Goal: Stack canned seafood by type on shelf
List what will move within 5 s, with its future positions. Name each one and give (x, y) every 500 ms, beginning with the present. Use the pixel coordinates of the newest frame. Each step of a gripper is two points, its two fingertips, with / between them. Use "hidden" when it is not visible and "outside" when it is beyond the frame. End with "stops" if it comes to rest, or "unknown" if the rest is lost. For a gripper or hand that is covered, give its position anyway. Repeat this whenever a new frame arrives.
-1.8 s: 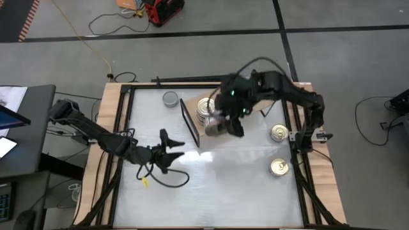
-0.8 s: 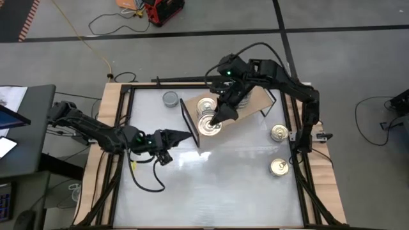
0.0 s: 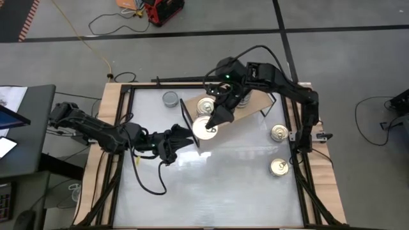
gold-lidded blue tuna can: (205, 128) (204, 128) (206, 129) (204, 130) (201, 130) (201, 129) (202, 126) (204, 113) (204, 102) stops
robot's left gripper: (194, 140)/(197, 133) (196, 139)/(199, 133) (195, 136)/(197, 131) (195, 138)/(198, 132) (195, 134)/(198, 130) (196, 132)/(198, 130) (197, 131)/(199, 130) (200, 113)/(199, 115) (199, 102)/(200, 106) (200, 101)/(199, 105) (201, 105)/(200, 109)
robot's right gripper: (206, 128)/(207, 124) (206, 129)/(206, 125) (207, 129)/(208, 125) (206, 130)/(206, 126) (202, 131)/(203, 127) (200, 129)/(201, 123) (212, 117)/(214, 110) (233, 105)/(238, 93) (235, 116)/(239, 102) stops

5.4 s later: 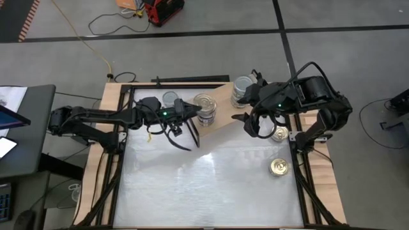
robot's left gripper: (202, 109)/(201, 113) (203, 108)/(202, 112) (203, 108)/(202, 113) (203, 109)/(201, 114) (203, 109)/(202, 114) (200, 130)/(198, 141) (195, 148)/(191, 161) (194, 154)/(189, 167) (188, 163)/(182, 175) (182, 162)/(178, 173) (182, 161)/(178, 173)
robot's right gripper: (232, 117)/(237, 103) (232, 117)/(237, 103) (231, 117)/(236, 103) (230, 116)/(235, 102) (229, 115)/(234, 101) (235, 132)/(239, 117) (234, 161)/(237, 148) (243, 162)/(248, 151) (252, 168)/(259, 159) stops

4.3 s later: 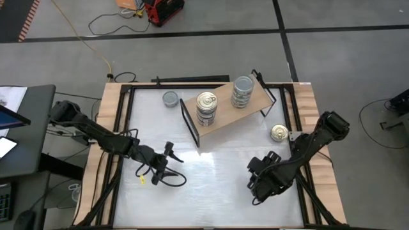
robot's left gripper: (183, 163)/(178, 175) (182, 161)/(178, 173) (182, 161)/(178, 173) (182, 161)/(179, 172) (184, 156)/(181, 168) stops
robot's right gripper: (253, 173)/(260, 163) (251, 169)/(258, 159) (253, 176)/(261, 166) (277, 179)/(284, 168) (281, 176)/(287, 166) (256, 177)/(261, 167) (246, 173)/(251, 161) (254, 172)/(256, 165) (249, 177)/(250, 175) (248, 175)/(251, 172) (251, 165)/(254, 159)

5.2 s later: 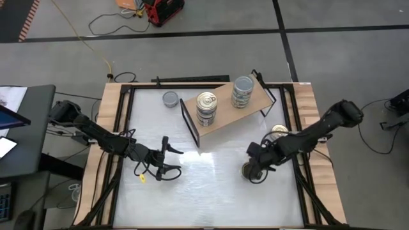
gold-lidded blue tuna can: (251, 171) (251, 170) (253, 167) (254, 161) (254, 160) (254, 160) hidden hidden hidden (234, 158) (221, 153)
robot's left gripper: (184, 155)/(181, 167) (183, 155)/(181, 167) (183, 155)/(181, 167) (183, 155)/(181, 167) (184, 154)/(181, 166) (184, 153)/(182, 165) (183, 153)/(182, 165) (183, 153)/(181, 166) (183, 154)/(181, 166) (187, 150)/(186, 163) (198, 149)/(196, 165)
robot's right gripper: (252, 164)/(254, 161) (253, 165)/(254, 162) (256, 163)/(256, 163) (263, 155)/(263, 155) (260, 161)/(264, 157) (250, 170)/(260, 161) (247, 167)/(257, 160) (251, 168)/(259, 161) (251, 166)/(257, 160) (237, 163)/(239, 153) (225, 156)/(226, 146)

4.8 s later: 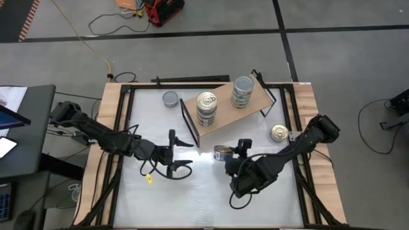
gold-lidded blue tuna can: (224, 153) (216, 153) (210, 152) (209, 151) (204, 144) (203, 115) (204, 96) (207, 91) (208, 95) (206, 97) (204, 99)
robot's left gripper: (194, 147)/(193, 160) (206, 147)/(205, 164) (207, 144)/(206, 157) (206, 148)/(205, 156) (199, 141)/(200, 148) (197, 115)/(198, 120) (201, 95)/(201, 101) (205, 90)/(202, 96) (206, 94)/(203, 99) (204, 96)/(201, 101) (201, 100)/(199, 106)
robot's right gripper: (229, 157)/(231, 148) (217, 155)/(219, 145) (215, 154)/(216, 144) (213, 157)/(215, 145) (219, 158)/(222, 140) (233, 147)/(243, 131) (241, 140)/(253, 126) (238, 142)/(250, 129) stops

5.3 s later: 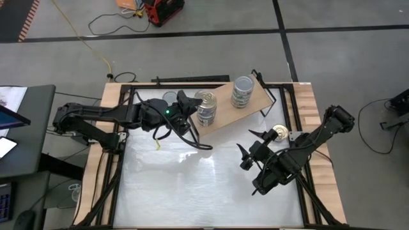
robot's left gripper: (202, 101)/(199, 106) (201, 98)/(198, 106) (204, 103)/(201, 110) (205, 104)/(201, 111) (206, 106)/(203, 113) (206, 106)/(203, 113) (206, 106)/(203, 113) (206, 108)/(203, 115) (196, 110)/(195, 121) (178, 117)/(176, 129) (174, 113)/(174, 123)
robot's right gripper: (237, 143)/(249, 129) (237, 143)/(249, 129) (237, 143)/(249, 129) (237, 143)/(249, 129) (220, 125)/(234, 113) (203, 115)/(214, 100) (203, 111)/(215, 96) (203, 111)/(215, 96) (217, 120)/(227, 104) (236, 139)/(246, 124) (237, 147)/(248, 132)

